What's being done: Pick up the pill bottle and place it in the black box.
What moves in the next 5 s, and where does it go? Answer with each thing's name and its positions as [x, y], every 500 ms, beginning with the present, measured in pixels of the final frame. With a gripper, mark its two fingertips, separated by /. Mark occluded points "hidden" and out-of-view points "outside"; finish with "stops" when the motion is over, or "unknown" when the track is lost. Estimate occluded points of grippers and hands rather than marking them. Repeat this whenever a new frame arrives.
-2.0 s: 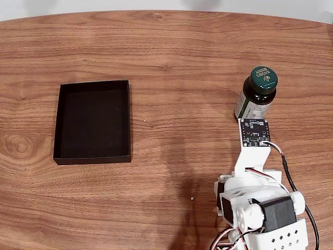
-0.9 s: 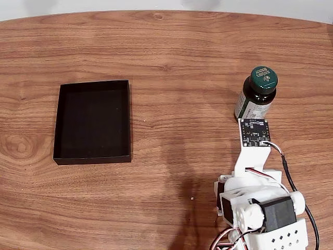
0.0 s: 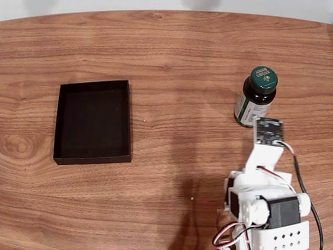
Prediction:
green pill bottle: [255, 97] [255, 97] [255, 97] [255, 97] [255, 97] [255, 97] [255, 97] [256, 96] [257, 95] [258, 93] [252, 90]
gripper: [248, 119]/[248, 121] [270, 103]/[267, 117] [290, 89]/[281, 115] [305, 78]/[292, 105] [313, 68]/[299, 95] [304, 61]/[294, 83] [285, 52]/[280, 73] [292, 41]/[284, 60] [295, 37]/[283, 55] [292, 44]/[282, 62] [283, 36]/[279, 48]

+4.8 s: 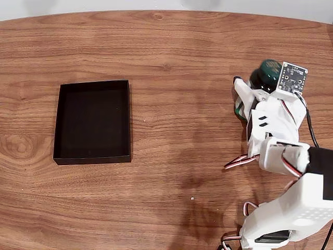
green pill bottle: [259, 91] [241, 89] [208, 87] [152, 96] [127, 93] [101, 91] [92, 90] [94, 92] [96, 93] stops
gripper: [289, 39]/[284, 53] [269, 35]/[265, 47] [230, 29]/[226, 40] [167, 38]/[160, 49] [122, 44]/[116, 55] [96, 37]/[91, 48] [98, 44]/[95, 54] [102, 51]/[100, 60] [103, 54]/[101, 62] [103, 56]/[101, 63] [111, 69]/[110, 79]

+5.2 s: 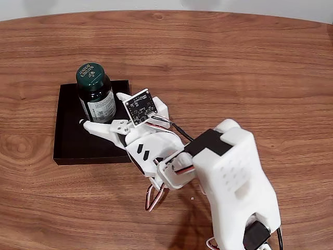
gripper: [114, 68]/[112, 79] [126, 59]/[124, 70] [144, 46]/[142, 57] [198, 41]/[197, 43] [257, 41]/[257, 41] [272, 76]/[272, 76] [257, 102]/[257, 102] [248, 117]/[248, 118] [251, 120]/[251, 121] [259, 120]/[259, 121] [259, 120]/[259, 121]

